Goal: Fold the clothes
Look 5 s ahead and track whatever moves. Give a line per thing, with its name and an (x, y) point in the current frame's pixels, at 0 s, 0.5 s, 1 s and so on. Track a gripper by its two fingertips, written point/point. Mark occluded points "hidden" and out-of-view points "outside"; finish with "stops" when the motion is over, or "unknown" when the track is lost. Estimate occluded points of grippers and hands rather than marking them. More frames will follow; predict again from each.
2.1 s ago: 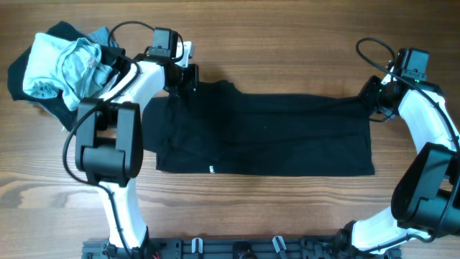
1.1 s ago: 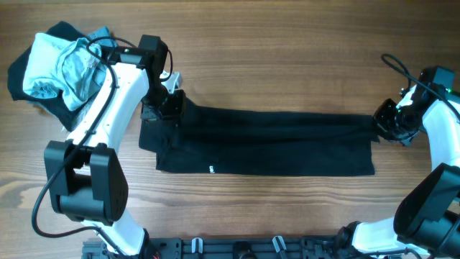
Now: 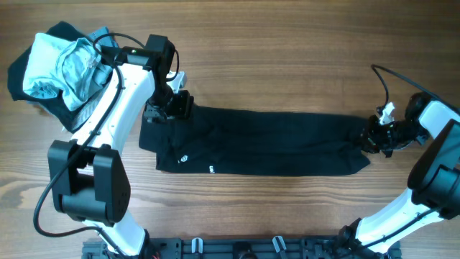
black shirt: (254, 141) (295, 133) (270, 136) (270, 136) (270, 136) (271, 136) (273, 137) (278, 138) (280, 140) (246, 126) (246, 133)
robot's left gripper: (171, 121)/(192, 121) (158, 118)/(183, 118) (153, 117)/(178, 115) (165, 116)/(178, 115) (174, 131)/(203, 125) (219, 136)/(239, 136) (187, 138)/(213, 131) (218, 140)/(235, 138) (225, 140)/(225, 140) (199, 94)/(199, 93) (257, 125)/(276, 129)
robot's right gripper: (351, 142)/(351, 143) (395, 110)/(396, 111) (294, 117)/(303, 119) (316, 113)/(316, 113) (271, 144)/(275, 143) (296, 116)/(303, 117) (296, 115)/(304, 116) (297, 115)/(304, 116) (297, 115)/(304, 116) (297, 111)/(304, 112) (306, 109)/(316, 111)

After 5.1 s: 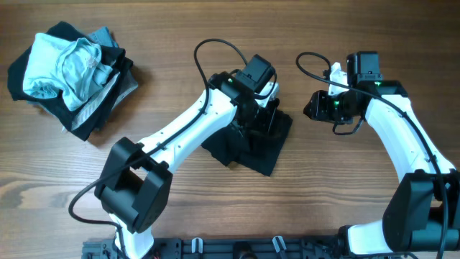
black shirt: (248, 135) (244, 131) (244, 131) (251, 130) (247, 132) (247, 132) (246, 132) (248, 132) (249, 131) (251, 127) (252, 126)
robot's left gripper: (257, 127)/(281, 132) (203, 79)/(217, 79) (198, 84)/(218, 84) (212, 90)/(233, 90) (230, 114)/(245, 116) (219, 120)/(219, 120) (217, 137)/(220, 137) (216, 129)/(216, 129) (204, 146)/(204, 146) (198, 104)/(213, 96) (216, 131)/(239, 119)
robot's right gripper: (305, 110)/(318, 112) (266, 116)/(284, 113) (263, 117)/(266, 118) (297, 112)/(297, 112) (296, 127)/(313, 130) (267, 91)/(268, 91) (264, 122)/(264, 123) (278, 98)/(281, 99) (280, 99)/(284, 99) (280, 99)/(287, 99) (285, 101)/(289, 101)

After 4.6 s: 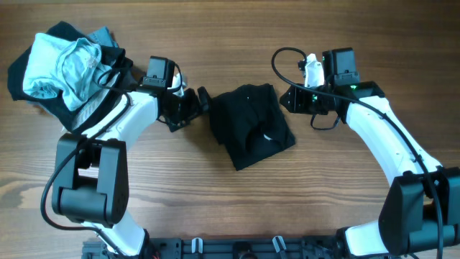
black shirt: (252, 126) (252, 126) (251, 128) (245, 132) (123, 71) (59, 51) (55, 68) stops
robot's left gripper: (192, 120)/(216, 106) (218, 131)/(240, 119) (233, 129)/(253, 119) (240, 134)/(242, 134) (124, 27)/(125, 26) (50, 86)/(72, 60) outside/(34, 38) (90, 81)/(139, 90) stops
robot's right gripper: (281, 100)/(288, 100) (286, 104)/(289, 104) (275, 129)/(275, 129) (281, 133)/(282, 133) (295, 104)/(298, 104) (295, 103)/(298, 103) (296, 93)/(303, 94) (312, 113)/(351, 100) (314, 122)/(353, 113) (311, 142)/(352, 128) (301, 146)/(338, 130)

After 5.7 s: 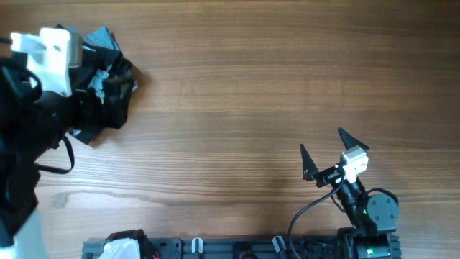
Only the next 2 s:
robot's left gripper: (78, 70)/(131, 79) (97, 104)/(145, 113) (114, 130)/(156, 137) (128, 135)/(165, 141) (128, 135)/(165, 141)

